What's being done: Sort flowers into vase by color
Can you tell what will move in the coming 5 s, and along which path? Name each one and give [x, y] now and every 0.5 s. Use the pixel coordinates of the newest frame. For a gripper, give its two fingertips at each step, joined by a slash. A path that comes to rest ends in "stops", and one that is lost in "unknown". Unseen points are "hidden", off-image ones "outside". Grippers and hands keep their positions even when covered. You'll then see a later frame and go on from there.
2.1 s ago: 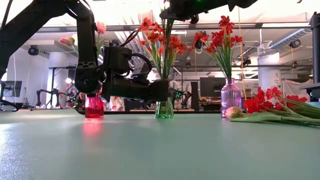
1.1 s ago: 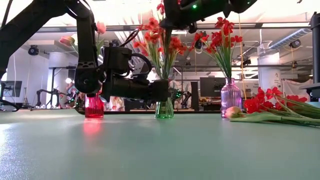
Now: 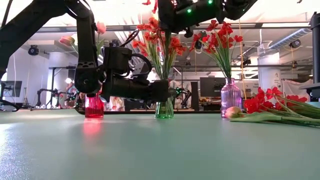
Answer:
orange flower bunch: [165, 30] [165, 31] [167, 31] [169, 31] [169, 31] [169, 31] [166, 31] [161, 31] [158, 32] [160, 35] [161, 38]
robot's right gripper: [155, 29]/[155, 29] [154, 31]/[154, 31] [156, 32]/[160, 33] [160, 33]/[162, 35] [160, 30]/[160, 30] [160, 32]/[160, 32] [158, 33]/[158, 33] [152, 38]/[152, 38] [148, 42]/[148, 42] [151, 49]/[151, 49] [152, 50]/[153, 50]

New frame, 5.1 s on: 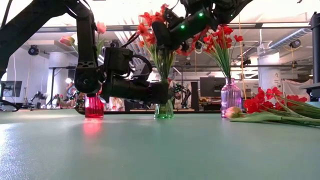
orange flower bunch: [162, 38] [162, 39] [162, 40] [162, 40] [161, 42] [160, 45] stops
robot's right gripper: [151, 49]/[154, 50] [153, 44]/[159, 45] [155, 44]/[156, 44] [155, 48]/[155, 48] [153, 60]/[153, 60] [153, 62]/[153, 62] [153, 59]/[159, 60] [154, 50]/[162, 52] [159, 34]/[167, 40] [168, 12]/[176, 21] [171, 8]/[178, 17]

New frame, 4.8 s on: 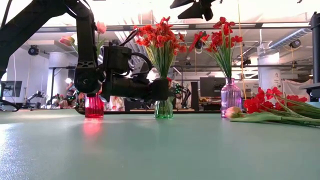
red flower bunch: [286, 105] [286, 105] [286, 105] [286, 105] [286, 105] [286, 105] [286, 105] [287, 104] [289, 103] [289, 82] [276, 46]
robot's left gripper: [162, 95]/[172, 94] [155, 95]/[166, 94] [151, 90]/[162, 89] [155, 85]/[166, 83] [158, 82]/[167, 77] [158, 80]/[166, 71] [159, 78]/[167, 68] [161, 76]/[169, 64] [162, 75]/[170, 64] stops
robot's right gripper: [171, 8]/[178, 17] [172, 8]/[179, 17] outside/[183, 7] outside outside/[283, 21] outside outside outside outside outside [299, 48]/[300, 48]

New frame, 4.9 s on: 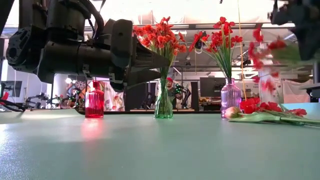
red flower bunch: [280, 55] [266, 20] [255, 8] [261, 13] [253, 13] [249, 12] [246, 10] [249, 14] [246, 19] [243, 22] [240, 26]
robot's left gripper: [162, 75]/[170, 63] [171, 63]/[178, 49] [175, 58]/[183, 43] [178, 55]/[187, 40] [184, 46]/[195, 31] [199, 43]/[213, 33] [198, 52]/[212, 47] [213, 63]/[229, 61] [215, 73]/[231, 74] stops
robot's right gripper: [308, 60]/[309, 60] [260, 9]/[261, 9] [245, 3]/[246, 3] outside outside outside outside [241, 7]/[241, 8] [236, 22]/[237, 22] [236, 29]/[237, 30] [234, 36]/[235, 37]

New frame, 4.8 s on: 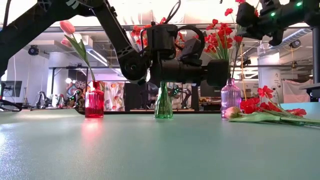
red flower bunch: [241, 25] [238, 28] [236, 32] [232, 39] [230, 44] stops
pink tulip: [262, 118] [262, 118] [262, 118] [262, 118] [262, 118] [262, 118] [262, 118] [262, 118] [261, 118] [260, 119] [254, 107]
robot's left gripper: [215, 74]/[231, 74] [215, 75]/[231, 75] [216, 74]/[231, 74] [214, 76]/[229, 76] [212, 74]/[227, 74] [204, 73]/[217, 72] [199, 69]/[211, 68] [195, 71]/[206, 68] [166, 55]/[169, 37] [133, 36]/outside [129, 19]/outside
robot's right gripper: [235, 36]/[235, 36] [232, 39]/[232, 40] [229, 40]/[233, 42] [225, 45]/[234, 49] [229, 50]/[240, 55] [239, 56]/[250, 63] [249, 58]/[261, 69] [260, 69]/[274, 80] [261, 111]/[271, 112] [261, 128]/[268, 125] [262, 123]/[262, 123]

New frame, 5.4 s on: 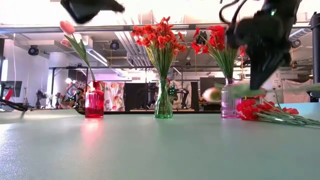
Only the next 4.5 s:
pink tulip: [246, 91] [223, 79] [209, 88] [207, 117] [201, 123] [198, 83] [197, 37] [198, 31] [199, 39] [199, 39]
robot's left gripper: [121, 7]/outside outside outside outside outside [100, 8]/outside outside outside outside outside
robot's right gripper: [253, 91]/[253, 91] [216, 35]/[217, 35] [207, 90]/[208, 90] [185, 104]/[192, 106] [181, 130]/[189, 128] [182, 95]/[183, 95] outside outside outside outside

